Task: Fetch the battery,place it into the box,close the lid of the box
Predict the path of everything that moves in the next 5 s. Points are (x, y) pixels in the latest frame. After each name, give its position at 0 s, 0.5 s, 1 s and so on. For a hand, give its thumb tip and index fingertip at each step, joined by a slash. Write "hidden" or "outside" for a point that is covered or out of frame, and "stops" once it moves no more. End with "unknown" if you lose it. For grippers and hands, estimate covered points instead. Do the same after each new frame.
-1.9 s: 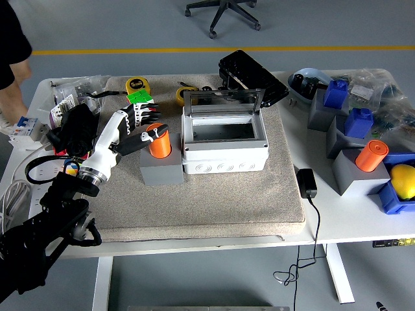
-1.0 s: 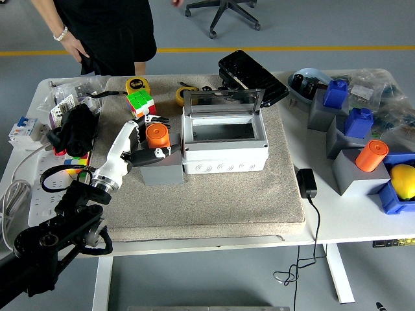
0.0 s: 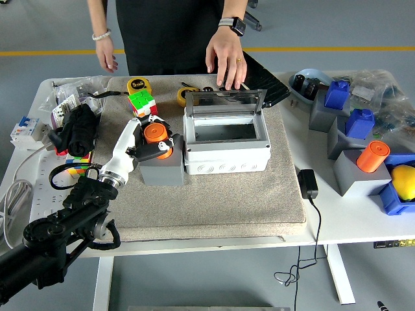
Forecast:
orange cylindrical battery: (159, 141) (165, 142) (176, 129) (219, 130) (234, 126) (231, 128) (224, 127) (227, 139) (237, 139) stops
white plastic box: (226, 140) (235, 141) (237, 142) (237, 142) (234, 144) stops
transparent box lid: (225, 103) (232, 104) (233, 104) (233, 104) (233, 108) stops
gray block with round hole: (162, 160) (170, 163) (163, 164) stops
left robot hand: (178, 137)/(169, 126) (183, 133)/(177, 129) (196, 120)/(191, 115) (244, 132)/(238, 120) (258, 133)/(255, 111) (251, 140)/(253, 118) (249, 144)/(250, 126) (269, 143)/(260, 120) (292, 122)/(282, 95) (273, 108)/(264, 76) (267, 118)/(257, 91)
right robot hand: (376, 310)/(379, 302) (379, 310)/(382, 304) (380, 310)/(384, 303) (383, 310)/(387, 301) (385, 310)/(390, 299) (384, 310)/(389, 296) stops
human hand with bracelet on the left: (113, 67)/(112, 72) (145, 54)/(143, 58) (133, 59)/(130, 64) (132, 58)/(130, 63) (132, 56)/(130, 62) (133, 58)/(132, 63) (134, 58)/(132, 63) stops
human hand with watch on the right: (209, 71)/(219, 86) (215, 91)/(226, 106) (217, 93)/(226, 108) (242, 94)/(268, 106) (247, 98)/(274, 119) (216, 98)/(228, 110) (219, 97)/(229, 113) (220, 97)/(229, 114) (219, 95)/(229, 114) (219, 96)/(229, 115) (219, 92)/(230, 112)

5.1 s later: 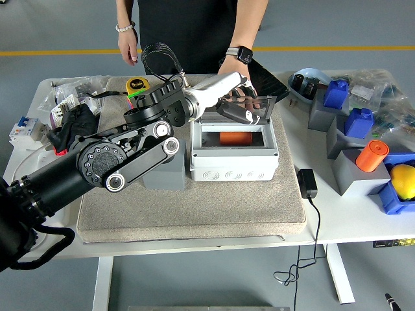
transparent box lid: (234, 110) (233, 108) (233, 108) (233, 109) (233, 113) (234, 122) (234, 130) (233, 136) stops
left robot hand: (267, 121)/(255, 96) (280, 143)/(269, 119) (284, 112)/(276, 87) (275, 113)/(267, 82) (272, 129)/(263, 99) (276, 144)/(266, 118) (277, 156)/(267, 132) (279, 162)/(270, 139) (261, 90)/(254, 75) (172, 61)/(163, 46) (130, 49)/(122, 37)
human hand with bracelet on the left: (136, 60)/(133, 65) (134, 62)/(132, 67) (137, 61)/(134, 66) (137, 61)/(135, 67) (137, 63)/(135, 68) (135, 64)/(133, 69) (135, 65)/(133, 70) (136, 64)/(133, 69) (137, 36)/(137, 41) (49, 21)/(50, 25) outside
human hand with watch on the right: (219, 91)/(230, 111) (219, 94)/(228, 111) (218, 95)/(228, 114) (219, 94)/(228, 113) (219, 93)/(228, 112) (219, 95)/(228, 112) (220, 95)/(228, 113) (219, 95)/(228, 113) (217, 96)/(228, 115) (70, 47)/(77, 55) outside

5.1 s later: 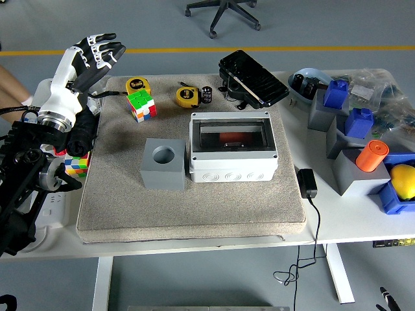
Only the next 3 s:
left robot hand: (124, 47)/(116, 36) (112, 40)/(102, 29) (109, 43)/(100, 32) (113, 50)/(105, 40) (119, 58)/(111, 48) (121, 62)/(114, 52) (124, 67)/(117, 58)
right robot hand: (377, 306)/(382, 288) (377, 308)/(382, 290) (378, 310)/(382, 293) (377, 310)/(382, 296) (377, 310)/(380, 298) (376, 310)/(379, 299) (377, 310)/(380, 303)

